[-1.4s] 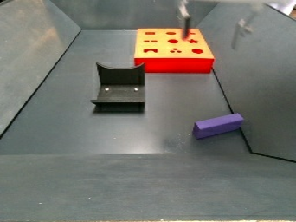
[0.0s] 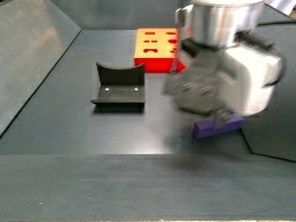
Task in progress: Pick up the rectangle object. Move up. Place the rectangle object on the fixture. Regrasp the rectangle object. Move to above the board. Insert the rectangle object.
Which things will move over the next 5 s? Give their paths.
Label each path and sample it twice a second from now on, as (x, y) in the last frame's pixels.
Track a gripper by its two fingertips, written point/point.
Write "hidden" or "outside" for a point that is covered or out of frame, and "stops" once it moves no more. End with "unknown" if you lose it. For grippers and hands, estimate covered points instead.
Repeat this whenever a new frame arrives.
purple rectangular block: (218, 126) (218, 126) (218, 125) (218, 125) (220, 124) (224, 116) (228, 95) (231, 74) (235, 53) (207, 32) (176, 22)
gripper: (193, 100)/(215, 125) (195, 110)/(214, 136) (194, 116)/(213, 142) (198, 123)/(207, 134) (201, 123)/(210, 135) (205, 118)/(215, 131) (210, 103)/(221, 115) (216, 81)/(229, 93) (224, 55)/(240, 65) (189, 37)/(204, 44) (161, 27)/(176, 31)

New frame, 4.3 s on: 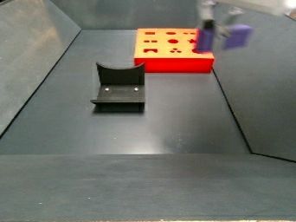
purple rectangular block: (223, 39) (186, 24) (161, 19) (138, 16) (129, 23) (120, 30) (119, 52) hidden hidden (120, 78) (120, 78)
gripper: (203, 44)/(218, 52) (171, 30)/(186, 34) (149, 25)/(165, 28) (128, 24)/(146, 27) (113, 29)/(132, 29) (108, 33)/(127, 33) (112, 64)/(129, 64) (113, 87)/(127, 87) (106, 90)/(133, 90) (99, 76)/(134, 76) (94, 52)/(133, 52)

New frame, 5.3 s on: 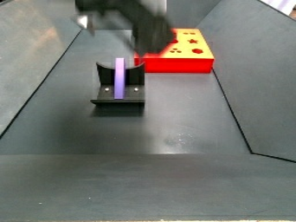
gripper: (94, 34)/(133, 33) (97, 7)/(135, 5) (97, 9)/(135, 6) (96, 9)/(136, 6) (97, 8)/(138, 6) (96, 6)/(138, 4) (97, 11)/(139, 8) (104, 43)/(141, 38) (106, 65)/(140, 62) (105, 76)/(138, 73) (115, 75)/(130, 73)

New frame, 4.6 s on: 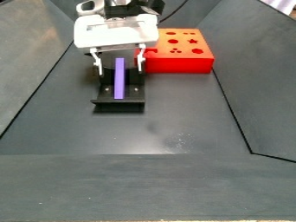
purple rectangular block: (120, 78) (122, 76) (123, 52) (124, 31) (125, 9) hidden hidden hidden hidden hidden hidden
gripper: (105, 76)/(138, 73) (115, 72)/(130, 71) (115, 50)/(132, 47) (115, 21)/(133, 18) outside outside outside outside outside outside outside

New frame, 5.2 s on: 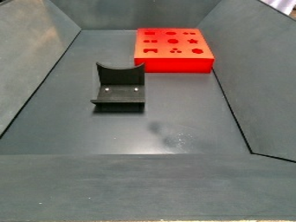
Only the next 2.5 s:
purple rectangular block: hidden (153, 0) (153, 4) (153, 10) (152, 16) (148, 22)
gripper: outside outside outside (151, 3)/(151, 6) (151, 10)/(151, 13) (146, 16)/(146, 20)

